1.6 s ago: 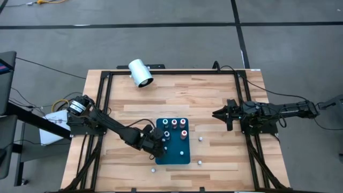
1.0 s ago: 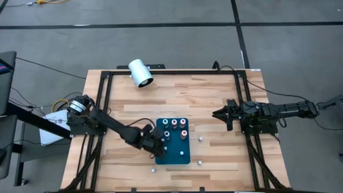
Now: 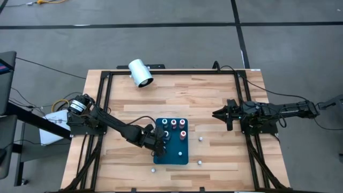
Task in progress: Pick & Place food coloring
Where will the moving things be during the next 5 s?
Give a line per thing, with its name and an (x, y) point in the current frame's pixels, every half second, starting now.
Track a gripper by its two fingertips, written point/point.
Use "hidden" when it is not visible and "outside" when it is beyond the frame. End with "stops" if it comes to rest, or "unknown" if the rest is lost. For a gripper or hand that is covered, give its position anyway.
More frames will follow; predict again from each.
robot's left gripper: (162, 140)/(164, 144) (161, 142)/(163, 146) (158, 141)/(160, 145) (144, 164)/(145, 168) (145, 172)/(147, 176) (145, 173)/(147, 177) (145, 169)/(147, 173) (148, 168)/(149, 173) (150, 167)/(151, 172) (152, 170)/(153, 174) (154, 168)/(155, 172)

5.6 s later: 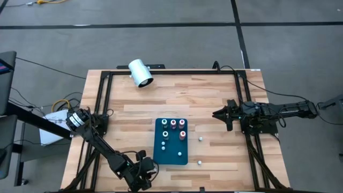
small white cap: (153, 170) (153, 170) (153, 170) (153, 170) (156, 171) (163, 172) (170, 149) hidden hidden hidden hidden
robot's left gripper: (155, 167)/(156, 172) (155, 167)/(156, 172) (155, 167)/(156, 172) (155, 168)/(156, 170) (156, 171)/(156, 173) (163, 172)/(163, 174) (171, 143)/(172, 145) (173, 139)/(174, 140) (173, 144)/(174, 145) stops

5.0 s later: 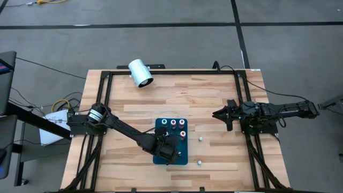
robot's left gripper: (172, 142)/(172, 144) (172, 142)/(172, 144) (171, 141)/(173, 145) (173, 141)/(174, 145) (170, 137)/(171, 142) (159, 136)/(160, 141) (155, 135)/(158, 140) (146, 129)/(149, 133) (143, 126)/(146, 130) (136, 121)/(138, 124) (134, 121)/(136, 124)
robot's right gripper: (212, 116)/(213, 114) (212, 116)/(213, 114) (212, 116)/(213, 114) (212, 116)/(213, 114) (213, 119)/(213, 117) (215, 125)/(214, 123) (214, 125)/(214, 121) (214, 126)/(214, 120) (214, 127)/(214, 120) (210, 133)/(210, 125) (204, 142)/(204, 134)

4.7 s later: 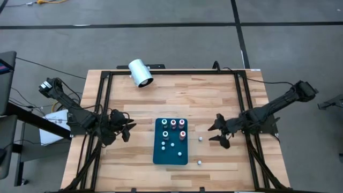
small white cap: (200, 139) (200, 139) (200, 139) (200, 139) (200, 139) (200, 139) (199, 140) (199, 140) (199, 140) (198, 140) (193, 142)
robot's right gripper: (209, 139)/(208, 131) (201, 142)/(201, 133) (200, 142)/(201, 134) (199, 141)/(200, 133) (200, 141)/(200, 137) (201, 141)/(201, 138) (201, 142)/(201, 139) (201, 144)/(201, 138) (200, 144)/(200, 138) (199, 142)/(199, 140) (195, 142)/(195, 141)

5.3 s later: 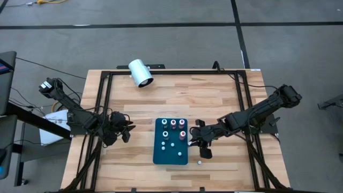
small white cap: (190, 143) (185, 144) (181, 145) (178, 146) (178, 147) (178, 147) (179, 147) (180, 150) stops
robot's left gripper: (134, 123)/(136, 126) (134, 123)/(136, 126) (134, 123)/(136, 126) (134, 123)/(136, 126) (135, 124)/(137, 127) (135, 124)/(136, 127) (135, 124)/(136, 127) (135, 124)/(136, 127) (136, 126)/(137, 130) (143, 128)/(144, 132) (142, 127)/(141, 131)
robot's right gripper: (190, 145)/(190, 143) (185, 147)/(185, 145) (181, 146)/(181, 144) (179, 148)/(179, 146) (180, 148)/(180, 147) (179, 149)/(180, 146) (180, 149)/(180, 145) (189, 150)/(188, 146) (204, 151)/(204, 146) (213, 155)/(213, 150) (213, 156)/(213, 152)

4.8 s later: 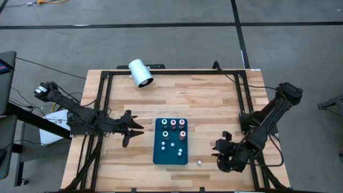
robot's left gripper: (144, 128)/(144, 132) (137, 129)/(135, 133) stops
robot's right gripper: (212, 154)/(213, 150) (212, 160)/(213, 156) (207, 165)/(208, 161) (207, 167)/(208, 163) (204, 166)/(205, 160) (202, 165)/(202, 156) (200, 165)/(200, 156) (199, 166)/(199, 157) (198, 165)/(198, 157) (198, 163)/(198, 159) (200, 162)/(200, 159)

